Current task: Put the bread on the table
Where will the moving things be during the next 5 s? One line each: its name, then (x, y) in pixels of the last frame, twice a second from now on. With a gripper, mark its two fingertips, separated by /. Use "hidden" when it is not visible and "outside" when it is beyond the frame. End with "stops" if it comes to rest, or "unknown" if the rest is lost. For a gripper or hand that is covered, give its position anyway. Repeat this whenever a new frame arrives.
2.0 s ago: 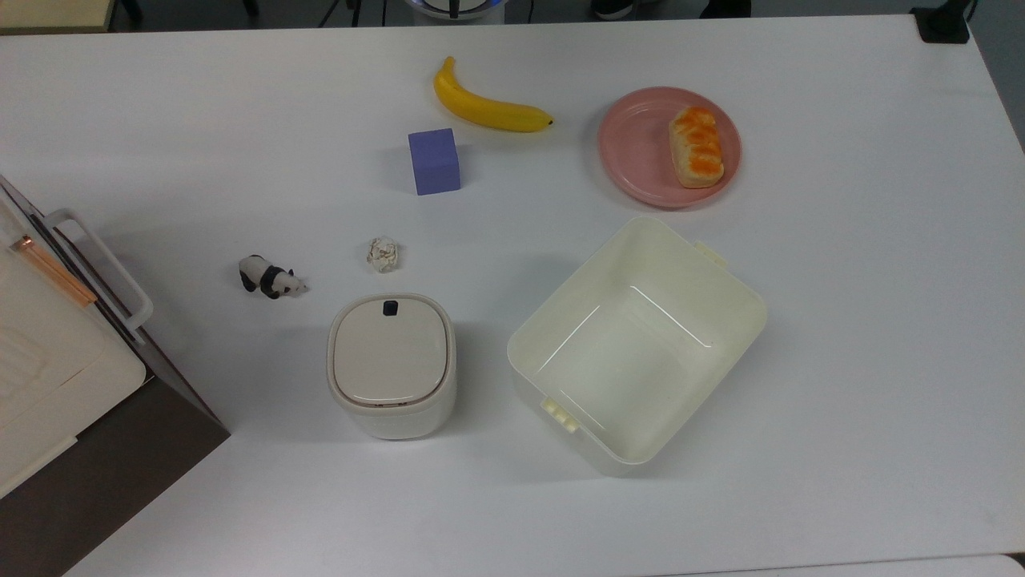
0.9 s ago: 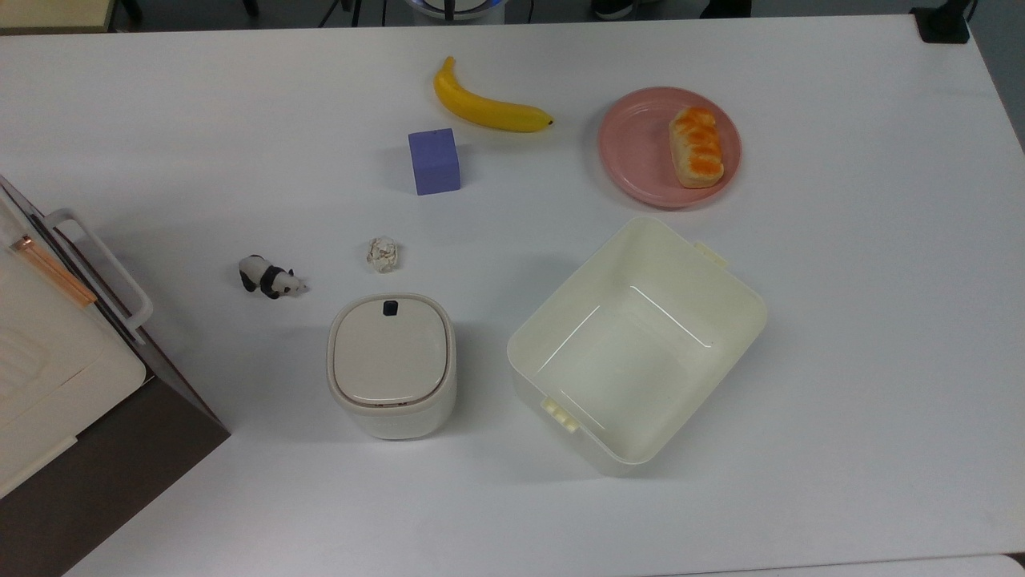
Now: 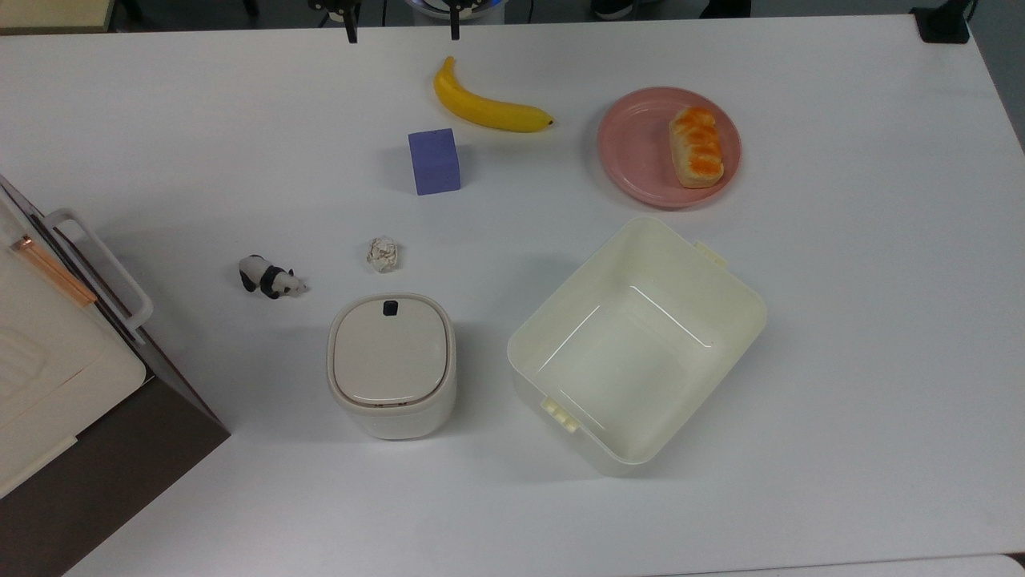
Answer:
gripper: (360, 39)/(450, 34) (380, 45)/(432, 43) (366, 41)/(447, 36) (443, 43)/(530, 30) (567, 22)/(651, 9) (657, 2)/outside (655, 45)/(726, 30) (657, 83)/(721, 69) (661, 119)/(725, 113) (668, 134)/(730, 132) (678, 141)/(715, 140)

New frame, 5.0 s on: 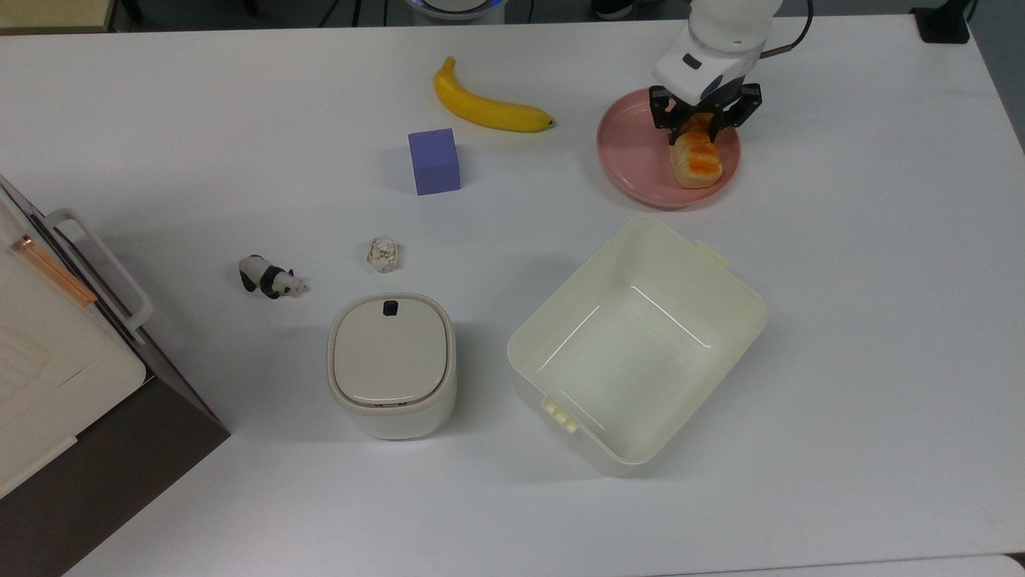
golden bread loaf: (695, 147) (694, 132) (617, 128) (473, 191) (463, 217) stops
gripper: (678, 141)/(715, 140) (678, 121)/(712, 120) (599, 116)/(636, 109) (450, 186)/(491, 180) (436, 216)/(496, 207) (420, 204)/(491, 194) (387, 98)/(470, 89) outside outside (377, 40)/(463, 37) (370, 50)/(458, 48)

